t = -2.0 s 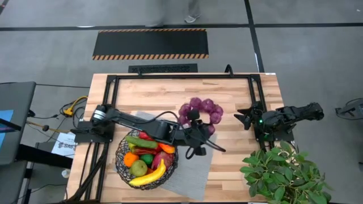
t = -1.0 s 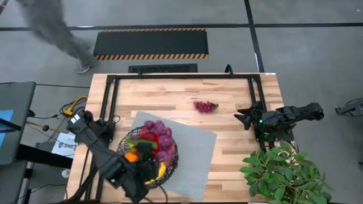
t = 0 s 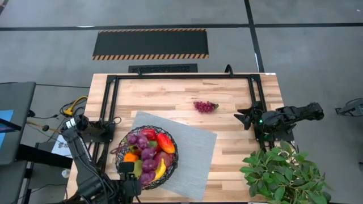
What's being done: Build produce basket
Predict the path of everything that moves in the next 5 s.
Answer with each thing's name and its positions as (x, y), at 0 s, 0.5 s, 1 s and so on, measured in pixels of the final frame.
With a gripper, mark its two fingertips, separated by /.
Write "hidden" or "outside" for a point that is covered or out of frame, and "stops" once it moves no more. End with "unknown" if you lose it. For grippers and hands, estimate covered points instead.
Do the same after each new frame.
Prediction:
string of purple onions: (143, 154) (148, 151) (150, 152) (152, 154) (154, 155) stops
bunch of red grapes: (205, 107) (205, 107) (205, 107) (205, 107) (205, 107) (205, 107) (205, 107) (206, 107) (206, 108) (198, 119) (186, 133)
robot's left gripper: (139, 184)/(138, 192) (144, 179)/(144, 186) (152, 171)/(152, 179) (149, 168)/(149, 180) (167, 140)/(168, 152) (204, 115)/(203, 126) (210, 106)/(210, 116) (207, 104)/(209, 112) (208, 107)/(208, 111) (209, 112)/(210, 112) (208, 116)/(208, 116)

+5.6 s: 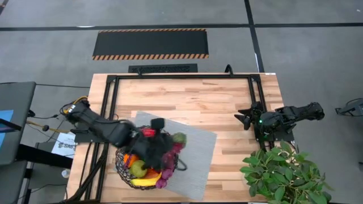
bunch of red grapes: (173, 150) (158, 152) (148, 156) (148, 163) (148, 165) stops
robot's left gripper: (176, 142)/(176, 142) (153, 158)/(153, 158) (144, 157)/(144, 157) (142, 159)/(142, 162) (147, 159)/(147, 169) (144, 137)/(147, 148) (134, 117)/(138, 126) (138, 125)/(134, 135) (139, 113)/(136, 122) (138, 111)/(137, 119) (139, 115)/(137, 122)
robot's right gripper: (234, 115)/(238, 111) (234, 115)/(238, 111) (234, 115)/(238, 111) (234, 115)/(238, 111) (234, 113)/(238, 109) (234, 113)/(238, 109) (236, 116)/(234, 109) (242, 119)/(238, 110) (240, 116)/(236, 108) (238, 116)/(235, 107) (230, 118)/(228, 109)

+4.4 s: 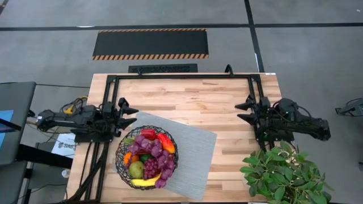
robot's right gripper: (238, 114)/(235, 106) (231, 118)/(229, 109) (229, 121)/(227, 112) stops

